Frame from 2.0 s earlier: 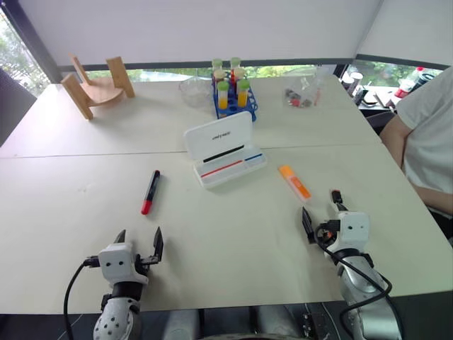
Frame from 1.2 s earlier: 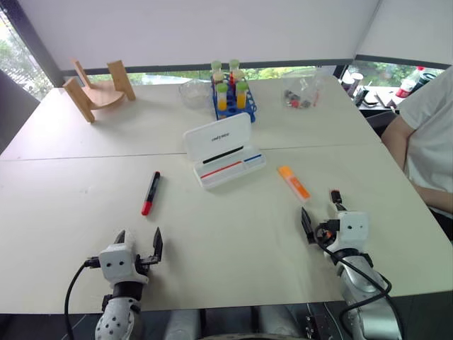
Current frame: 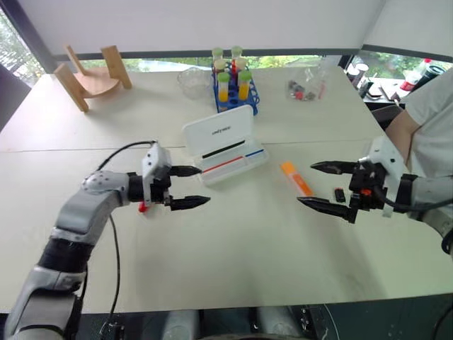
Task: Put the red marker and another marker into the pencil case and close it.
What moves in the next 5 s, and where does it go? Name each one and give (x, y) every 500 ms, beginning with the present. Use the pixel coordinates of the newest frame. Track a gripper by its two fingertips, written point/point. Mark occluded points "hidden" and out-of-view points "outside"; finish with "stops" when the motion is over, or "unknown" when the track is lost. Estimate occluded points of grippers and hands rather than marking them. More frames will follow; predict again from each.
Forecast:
translucent white pencil case: (225, 149) (225, 149) (228, 153) (223, 184) stops
red and black marker: (151, 191) hidden hidden (151, 185) (151, 185) (151, 185) (154, 183) (168, 171) (212, 188) (222, 192) (216, 193)
left gripper: (202, 171)/(211, 198) (229, 169)/(239, 191) (222, 183)/(226, 188) (212, 217)/(213, 221) (188, 206)/(196, 211) (151, 180)/(169, 187) (142, 165)/(164, 170) (172, 159)/(180, 165) (218, 182)/(222, 192) (230, 180)/(227, 207) (193, 172)/(194, 207)
right gripper: (297, 198)/(310, 166) (295, 192)/(311, 161) (294, 186)/(311, 155) (293, 185)/(308, 153) (289, 184)/(304, 152) (287, 183)/(301, 151) (287, 184)/(300, 151) (297, 196)/(305, 161) (299, 203)/(308, 166) (300, 205)/(310, 168) (286, 185)/(305, 162)

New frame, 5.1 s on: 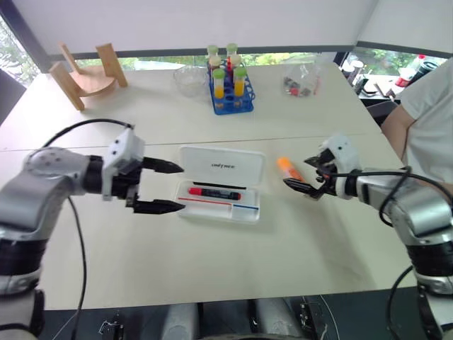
orange highlighter: (296, 181) (291, 180) (266, 195) (202, 205) stops
small black and red eraser: hidden hidden hidden (334, 186) (334, 186) (334, 186) (334, 186) (304, 192) (255, 202) (250, 207) (245, 210)
left gripper: (184, 170)/(186, 206) (163, 172)/(171, 209) (151, 171)/(161, 206) (153, 175)/(163, 212) (160, 172)/(169, 209) (166, 170)/(175, 206) (169, 166)/(178, 203) (170, 166)/(179, 203) (167, 162)/(176, 196) (157, 152)/(167, 178) (149, 142)/(156, 153)
right gripper: (282, 180)/(304, 161) (283, 183)/(293, 173) (263, 203)/(267, 188) (198, 213)/(202, 198) (248, 202)/(261, 187) (298, 190)/(321, 176) (324, 189)/(346, 174) (298, 199)/(302, 188) (251, 203)/(255, 189) (253, 196)/(258, 172) (258, 184)/(266, 151)

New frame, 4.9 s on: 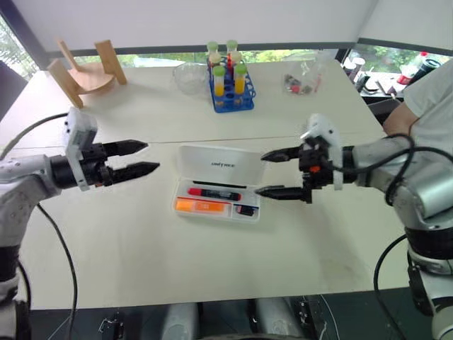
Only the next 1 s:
translucent white pencil case: (222, 185) (222, 189) (221, 194)
left gripper: (149, 144)/(160, 164) (168, 150)/(172, 156) (192, 159)/(193, 161)
right gripper: (254, 191)/(260, 159) (268, 187)/(277, 154) (280, 191)/(290, 157)

